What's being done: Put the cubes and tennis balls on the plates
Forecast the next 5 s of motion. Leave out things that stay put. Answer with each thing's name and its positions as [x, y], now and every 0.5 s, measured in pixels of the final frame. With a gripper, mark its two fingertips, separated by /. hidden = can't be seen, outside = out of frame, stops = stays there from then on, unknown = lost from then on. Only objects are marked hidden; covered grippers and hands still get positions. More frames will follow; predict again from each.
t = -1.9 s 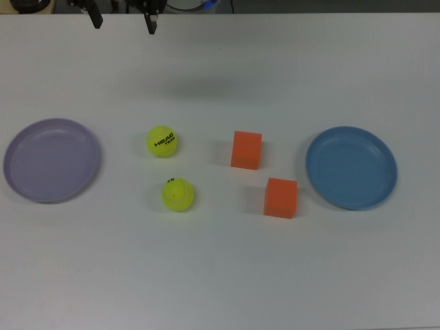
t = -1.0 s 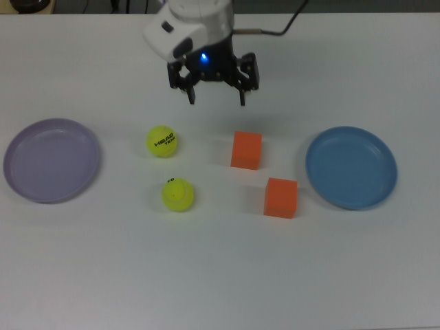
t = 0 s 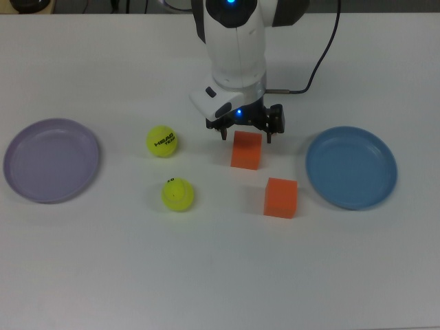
orange cube: [247, 150] [247, 150] [247, 150] [253, 153] [260, 148] [327, 133] [358, 149] [362, 153] [355, 162] stops
gripper: [227, 138]/[268, 141] [228, 142]/[268, 145] [229, 145]/[268, 148] [237, 149]/[274, 151] [247, 146]/[275, 147] [310, 132]/[340, 131] [343, 148]/[372, 147] [347, 150]/[377, 150] [344, 149]/[388, 150] [305, 170]/[353, 176] [281, 182]/[326, 190]

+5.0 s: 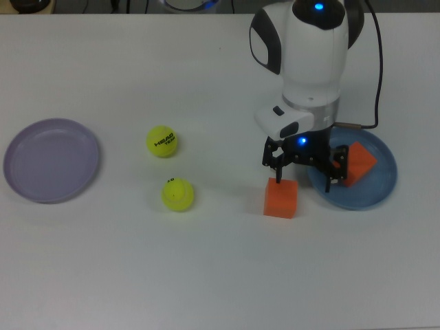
orange cube: [280, 198] [280, 198] [280, 198] [280, 198] [314, 182] [359, 155] [371, 145] [362, 149] stops
gripper: [280, 182]/[326, 190] [266, 189]/[309, 198] [261, 192]/[303, 201] [259, 195]/[299, 204] [285, 194]/[315, 199] [358, 146]/[392, 145] [354, 146]/[385, 145] [346, 151]/[376, 150] [338, 138]/[386, 138] [240, 90]/[288, 98] [140, 87]/[181, 98]

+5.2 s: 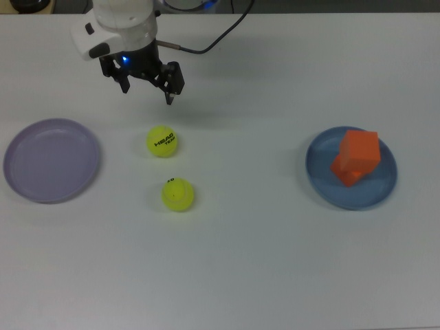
yellow tennis ball with HEAD logo: [162, 141] [162, 141] [153, 140] [153, 145] [69, 131] [55, 141] [60, 154] stops
gripper: [128, 93]/[168, 103] [132, 122]/[170, 133] [140, 136]/[176, 146] [142, 145]/[168, 152] [50, 128]/[75, 140] [49, 143]/[74, 155] [54, 139]/[89, 154] [122, 158]/[162, 168] [160, 173]/[200, 181] [158, 184]/[196, 193] [164, 192]/[191, 199]

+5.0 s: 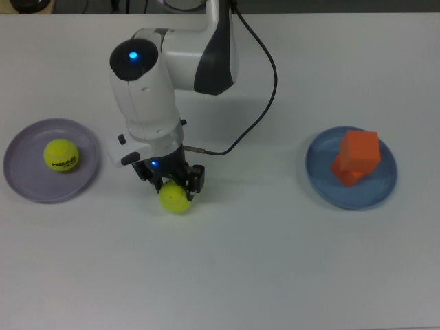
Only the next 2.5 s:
yellow tennis ball with HEAD logo: [61, 155] [61, 155] [62, 153] [67, 151] [74, 149] [78, 149]
yellow tennis ball: [175, 196] [89, 173] [37, 162] [25, 168] [24, 169] [26, 166]
gripper: [163, 193]/[190, 199] [79, 168]/[105, 179] [25, 154]/[45, 169] [19, 152]/[45, 170] [33, 114]/[68, 130] [110, 69]/[157, 77]

